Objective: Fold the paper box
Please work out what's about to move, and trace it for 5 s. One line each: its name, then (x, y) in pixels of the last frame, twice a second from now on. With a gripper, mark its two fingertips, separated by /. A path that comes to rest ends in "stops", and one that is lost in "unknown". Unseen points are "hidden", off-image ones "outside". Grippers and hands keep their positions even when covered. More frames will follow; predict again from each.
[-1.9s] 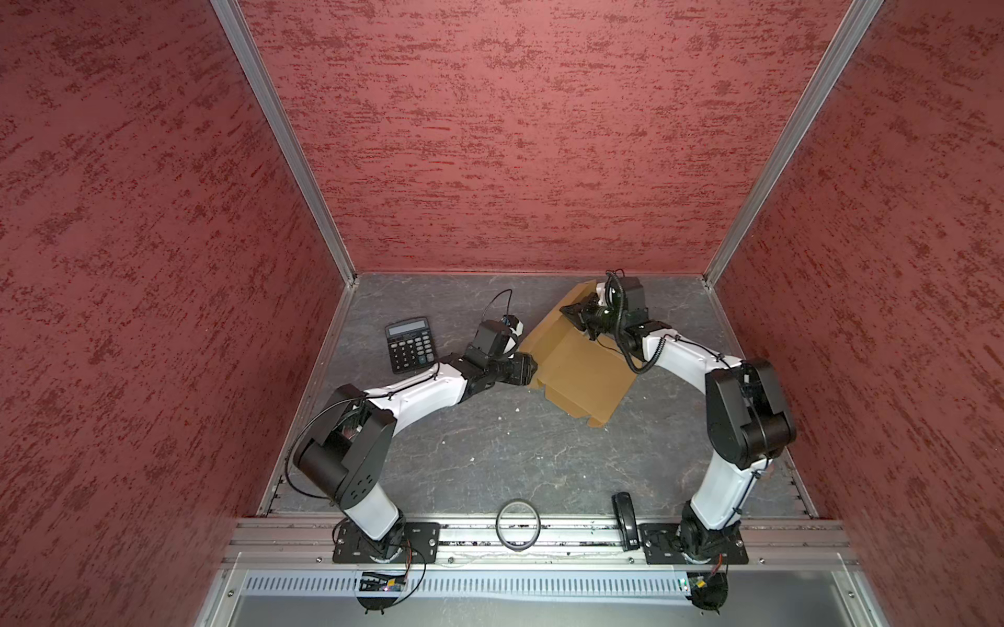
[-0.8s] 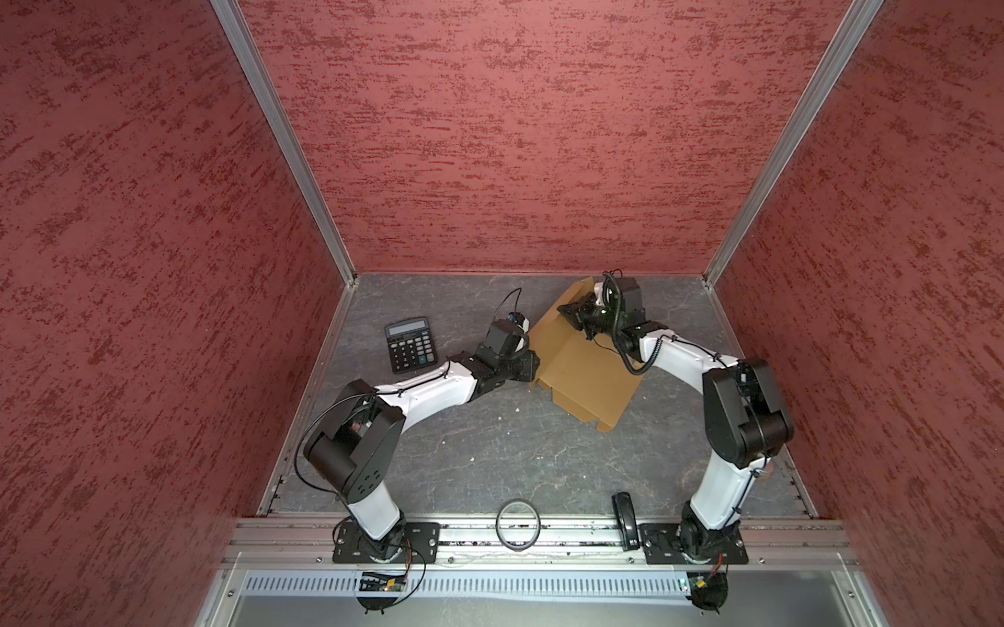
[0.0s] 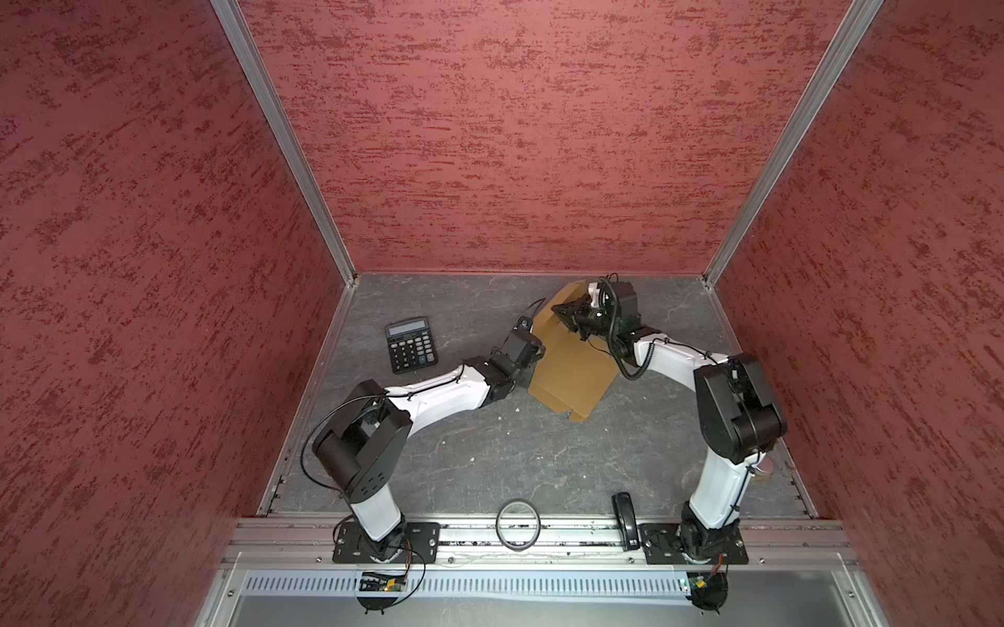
robot's left gripper: (514, 357)/(522, 359) (515, 357)/(522, 360) (514, 357)/(522, 360) (504, 354)/(523, 360) (468, 360)/(492, 364) (488, 376)/(510, 381) (501, 369)/(521, 375) (506, 365)/(524, 370) (518, 362)/(534, 368) (500, 349)/(518, 354) (489, 343)/(509, 345)

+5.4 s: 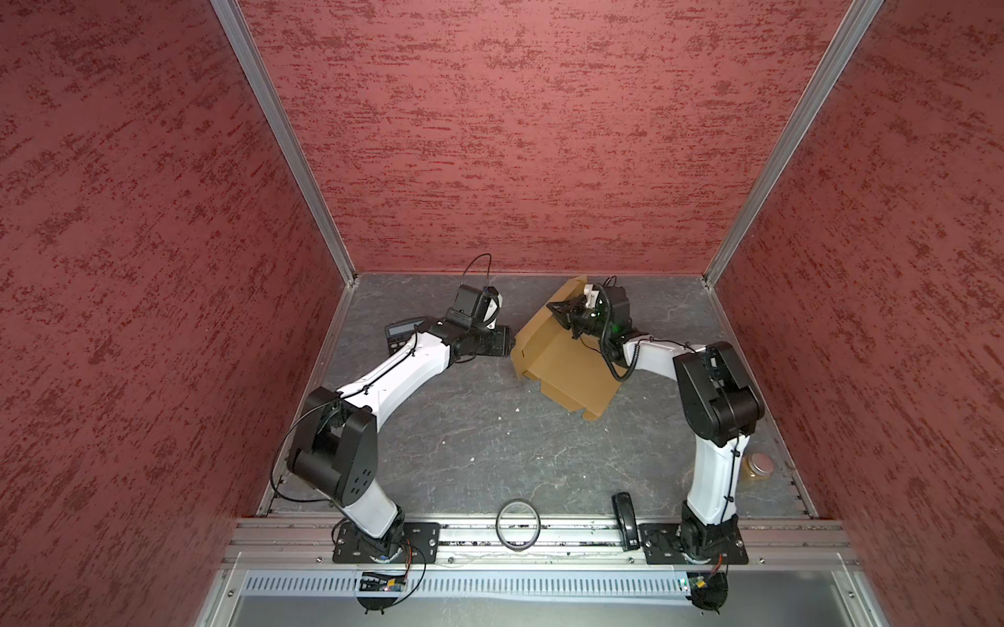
robot's left gripper: (496, 341)/(514, 342) (500, 348)/(517, 350) (503, 344)/(518, 345) (508, 347)/(522, 348) (474, 340)/(490, 340) (494, 379)/(508, 382) (514, 367)/(527, 371) (526, 362)/(536, 365) (534, 359)/(546, 362) (527, 359)/(542, 362) (519, 361)/(534, 364)

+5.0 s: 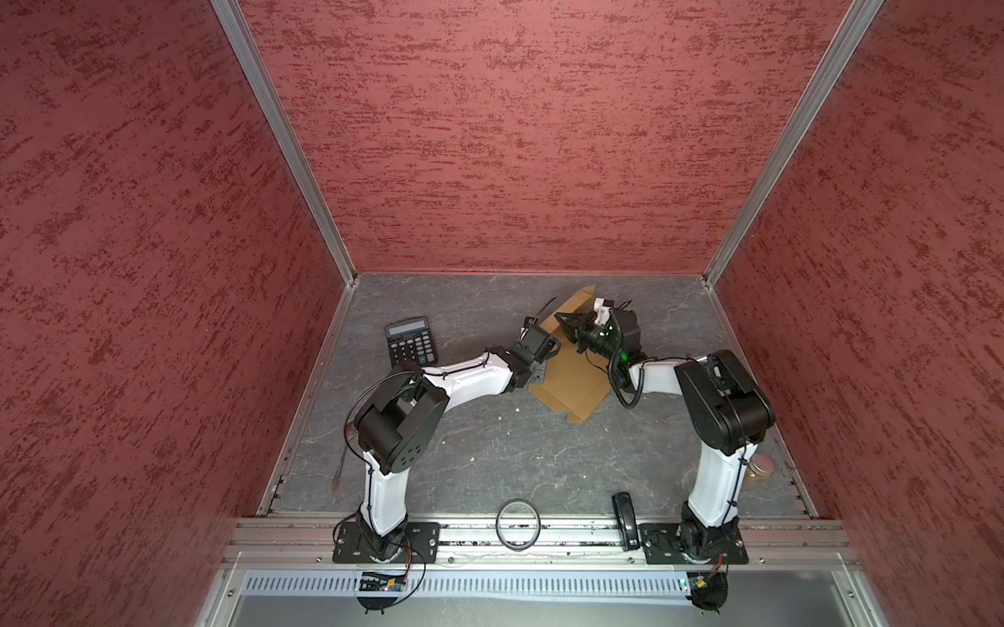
brown cardboard box blank: (573, 356) (569, 356) (563, 364) (557, 371) (553, 380) (549, 389) (545, 396) (543, 395) stops
robot's left gripper: (519, 361)/(534, 364) (517, 357)/(527, 359) (512, 354)/(517, 355) (508, 352)/(509, 352) (504, 353)/(505, 354) (508, 358)/(509, 358) (509, 358)/(510, 359) (507, 358)/(509, 358) (507, 357)/(510, 357) (504, 355)/(511, 358) (498, 355)/(509, 358)
robot's right gripper: (556, 315)/(556, 315) (557, 314)/(557, 314) (550, 317)/(551, 322) (550, 311)/(552, 324) (562, 318)/(567, 335) (575, 319)/(582, 325) (552, 333)/(555, 334) (536, 342)/(539, 343) stops

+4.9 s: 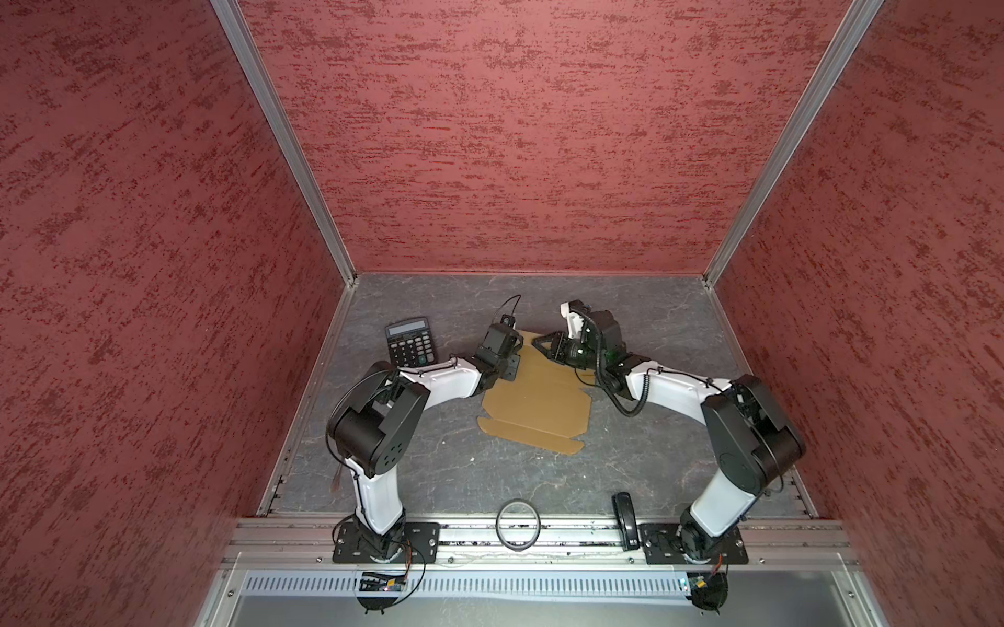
robot's right gripper: (533, 342)/(535, 342) (534, 340)/(537, 341) (541, 333)/(550, 337) (588, 325)/(603, 332) (571, 330)/(589, 337) (564, 333)/(579, 339) (558, 333)/(566, 337) (555, 330)/(569, 336) (574, 337)/(591, 344) (561, 370)/(580, 376) (560, 376)/(582, 382)

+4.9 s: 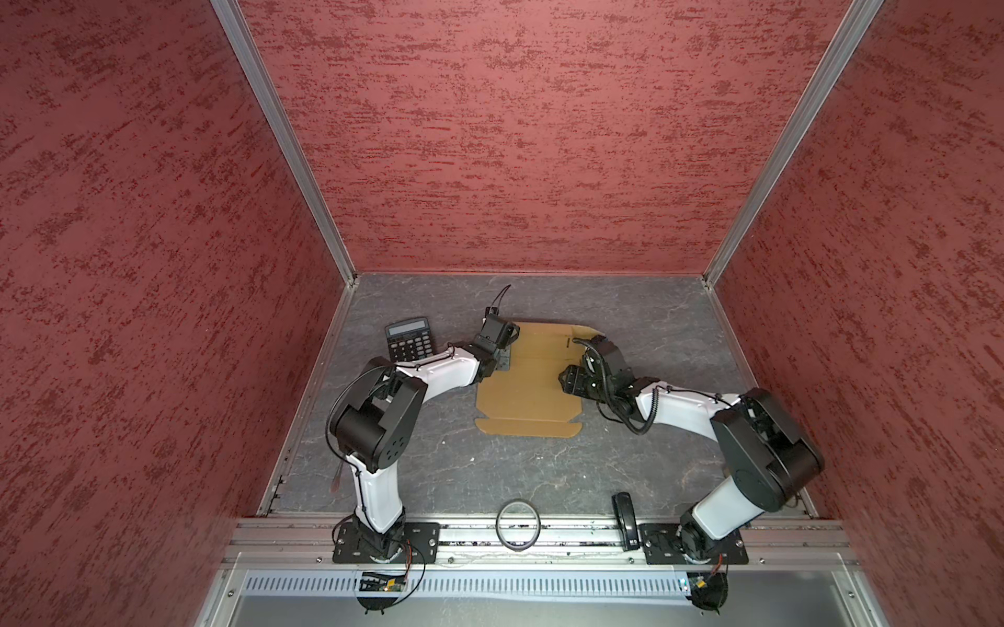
robot's right gripper: (561, 377)/(583, 382) (556, 370)/(578, 375) (551, 365)/(572, 368) (546, 363)/(566, 364) (575, 347)/(599, 348) (627, 336)/(652, 344) (603, 330)/(625, 333) (578, 340)/(599, 338) (573, 351)/(594, 348) (569, 351)/(589, 347) (566, 350)/(584, 346)

